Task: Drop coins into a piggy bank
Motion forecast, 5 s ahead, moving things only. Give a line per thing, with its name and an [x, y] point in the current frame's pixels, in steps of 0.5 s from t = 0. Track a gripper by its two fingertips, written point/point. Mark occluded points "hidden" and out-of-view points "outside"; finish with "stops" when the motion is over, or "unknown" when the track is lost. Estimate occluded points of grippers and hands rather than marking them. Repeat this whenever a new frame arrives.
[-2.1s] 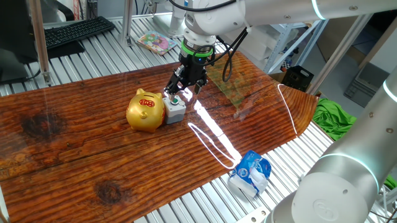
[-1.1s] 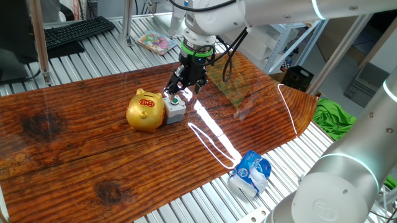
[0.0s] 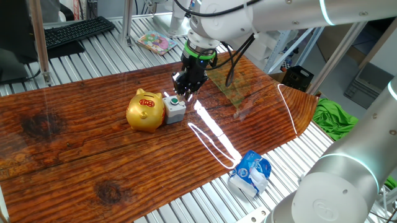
gripper: [179, 100]/[185, 99] [183, 100]/[183, 100] [184, 99]/[184, 99] [187, 97]/[187, 97] [190, 96]/[190, 96] [191, 95]/[191, 95] [191, 95]/[191, 95] [190, 96]/[190, 96] [190, 98]/[190, 98] [190, 100]/[190, 100] [190, 101]/[190, 101]

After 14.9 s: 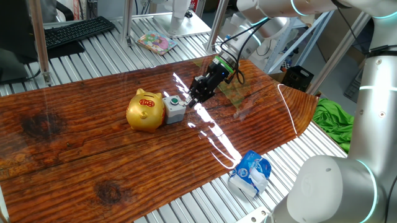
small silver coin: [182, 104] [182, 104] [184, 103] [184, 103] [183, 102] [183, 102] [182, 101] [182, 100] [181, 98] [181, 97] [180, 95]
gripper: [186, 106]/[189, 108] [185, 106]/[188, 108] [185, 106]/[188, 108] [186, 106]/[187, 107] [186, 106]/[186, 106] [186, 105]/[186, 105] [185, 104]/[185, 104] [184, 103]/[184, 103] [184, 101]/[184, 101] [185, 99]/[185, 99] [183, 96]/[184, 96]

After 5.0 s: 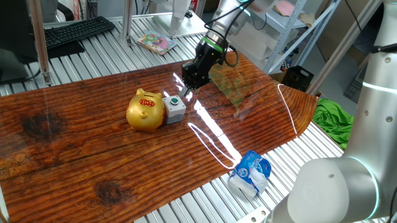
small silver coin: [180, 95] [178, 94] [177, 95] [176, 95] [174, 96] [172, 96] [171, 95] [169, 93] stops
gripper: [182, 96]/[183, 96] [179, 95]/[180, 95] [177, 95]/[178, 95] [176, 96]/[176, 96] [173, 96]/[174, 96] [172, 96]/[172, 96] [170, 95]/[170, 95] [169, 94]/[169, 94] stops

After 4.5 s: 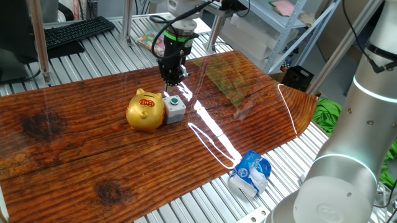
small silver coin: [169, 92] [169, 92] [169, 92] [169, 92] [169, 92] [169, 92] [169, 92] [167, 92] [163, 92] [159, 94] [155, 96]
gripper: [168, 92]/[168, 92] [168, 92]/[168, 92] [168, 91]/[169, 92] [169, 91]/[169, 91] [169, 92]/[169, 92] [169, 92]/[169, 92] [168, 92]/[168, 92] [166, 92]/[167, 92] [162, 92]/[162, 92] [157, 94]/[157, 94] [154, 96]/[154, 96]

